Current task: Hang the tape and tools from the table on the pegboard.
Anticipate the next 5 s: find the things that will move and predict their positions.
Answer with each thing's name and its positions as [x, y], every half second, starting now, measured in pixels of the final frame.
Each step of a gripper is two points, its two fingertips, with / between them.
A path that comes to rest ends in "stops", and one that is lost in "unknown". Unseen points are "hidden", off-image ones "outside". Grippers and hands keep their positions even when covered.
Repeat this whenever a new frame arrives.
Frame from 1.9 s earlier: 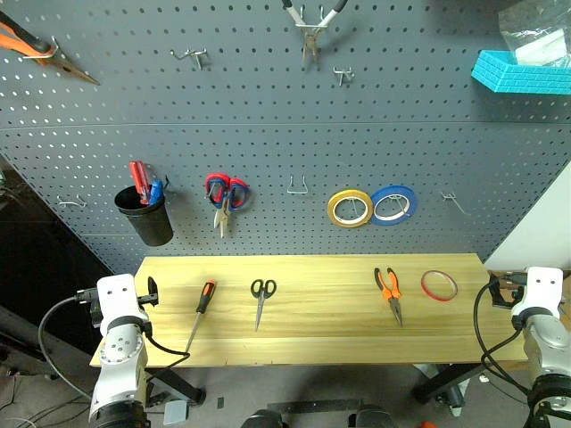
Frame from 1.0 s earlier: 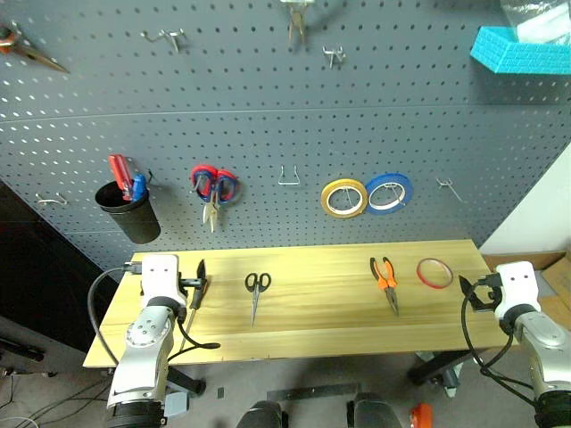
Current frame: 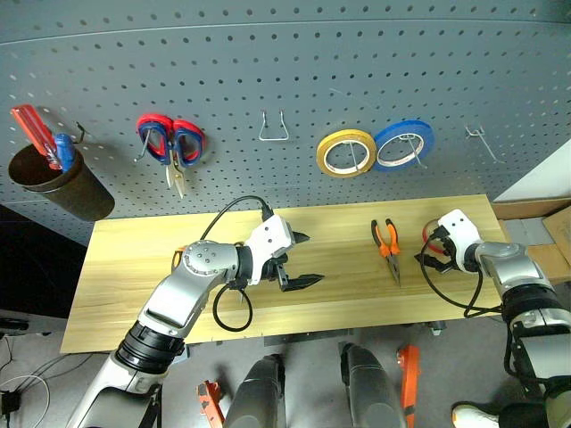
red tape roll: [441, 236] [441, 238] [455, 238] [474, 218] [508, 151] [477, 149] [466, 151] [468, 152] [463, 152] stops
orange and black pliers: [388, 247] [388, 247] [388, 245] [385, 242] [384, 242] [383, 242] [381, 241] [381, 241] [378, 240] [374, 237] [348, 212]
left gripper: [325, 276]/[310, 237] [325, 282]/[314, 242] [330, 279]/[318, 239] [341, 267]/[328, 226] [355, 243]/[338, 201] [365, 231]/[344, 188] [337, 221]/[315, 178] [307, 234]/[290, 193] [292, 242]/[275, 202] [279, 244]/[260, 206] [258, 243]/[233, 210]
right gripper: [416, 256]/[443, 241] [429, 252]/[443, 241] [444, 250]/[452, 244] [451, 227]/[458, 225] [473, 164]/[485, 160] [454, 166]/[480, 160] [404, 225]/[437, 220] [376, 243]/[404, 238] [367, 242]/[389, 237] [365, 239]/[384, 233] [337, 220]/[361, 210]

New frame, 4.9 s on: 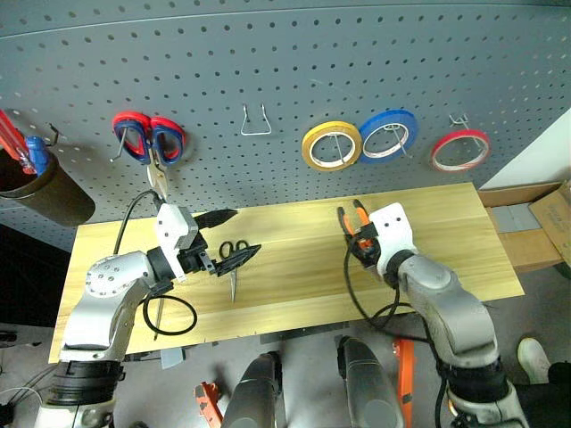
red tape roll: [459, 151] [461, 150] [459, 153] [455, 158] [452, 159] [451, 159] [453, 159] [455, 159] [461, 162] stops
orange and black pliers: [359, 230] [306, 142] [255, 75] [233, 57] [239, 67] [248, 95] [255, 115] [261, 118] [268, 118] stops
left gripper: [261, 245]/[238, 211] [245, 232]/[214, 202] [230, 217]/[191, 192] [222, 200]/[180, 178] [225, 188]/[184, 166] [232, 186]/[191, 164] [239, 217]/[202, 198] [243, 260]/[208, 248] [248, 271]/[220, 264] [242, 270]/[228, 268] [236, 269]/[230, 268]
right gripper: [350, 237]/[371, 228] [288, 151]/[322, 136] [232, 83]/[276, 62] [208, 61]/[255, 38] [215, 72]/[260, 49] [223, 95]/[267, 72] [247, 113]/[295, 84] [279, 186]/[324, 157] [280, 231]/[312, 199] [282, 251]/[308, 217] [287, 243]/[313, 205]

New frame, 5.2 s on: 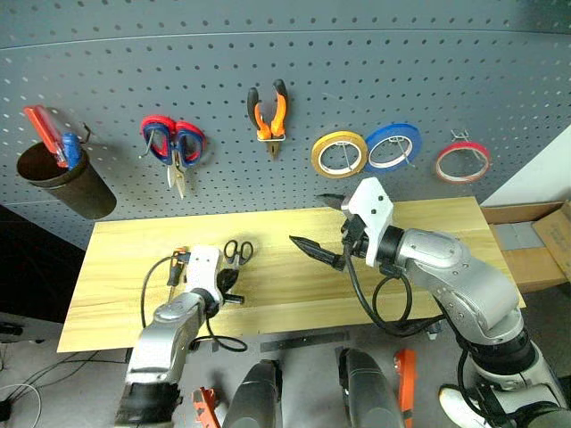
red tape roll: [462, 162] [465, 164] [465, 165] [465, 165] [463, 164] [462, 164] [460, 163] [458, 162] [462, 164] [476, 170] [473, 169]
orange and black pliers: [269, 117] [274, 118] [274, 118] [273, 118] [272, 118] [271, 118] [268, 117] [265, 117] [271, 118] [286, 118] [282, 118]
small black scissors: [236, 263] [199, 205] [172, 176] [168, 171] [166, 160] [165, 158] [163, 158] [161, 158] [166, 158] [183, 154] [176, 153]
black and orange screwdriver: [173, 282] [175, 281] [176, 280] [175, 280] [175, 280] [174, 281] [172, 282] [168, 271] [139, 248] [85, 169] [9, 45]
left gripper: [236, 270]/[230, 269] [202, 217]/[194, 215] [177, 191]/[167, 189] [174, 186]/[165, 184] [190, 229]/[153, 233] [175, 259]/[138, 259] [178, 269]/[157, 266] [174, 261]/[162, 260] [145, 234]/[130, 236] [93, 160]/[70, 160] [11, 7]/[0, 9]
right gripper: [289, 236]/[316, 197] [283, 207]/[314, 158] [284, 201]/[312, 150] [283, 198]/[311, 149] [283, 212]/[311, 166] [271, 242]/[299, 207] [266, 245]/[293, 212] [263, 257]/[284, 213] [264, 271]/[272, 208] [268, 269]/[270, 203] [269, 264]/[271, 199]

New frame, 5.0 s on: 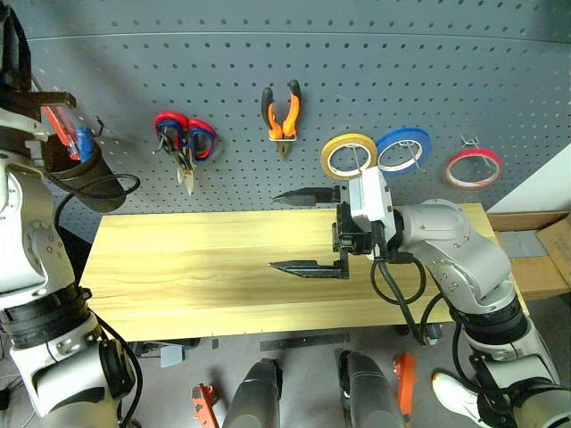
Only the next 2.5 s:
red tape roll: [473, 169] [471, 169] [466, 169] [460, 170] [457, 174] [440, 181]
orange and black pliers: [282, 118] [280, 118] [279, 120] [277, 122] [277, 127] [269, 145]
small black scissors: [176, 153] [175, 154] [174, 156] [173, 159] [177, 161] [179, 177]
black and orange screwdriver: [9, 45] [5, 94] [10, 105] [18, 111] [70, 150] [81, 171]
left gripper: [11, 7]/[0, 9] [7, 68]/[0, 71] [12, 84]/[0, 90] [21, 96]/[0, 105] [37, 66]/[0, 98] [239, 182]/[193, 160]
right gripper: [269, 264]/[271, 199] [265, 260]/[269, 195] [260, 227]/[277, 166] [260, 202]/[285, 145] [266, 207]/[291, 150] [308, 213]/[339, 168]

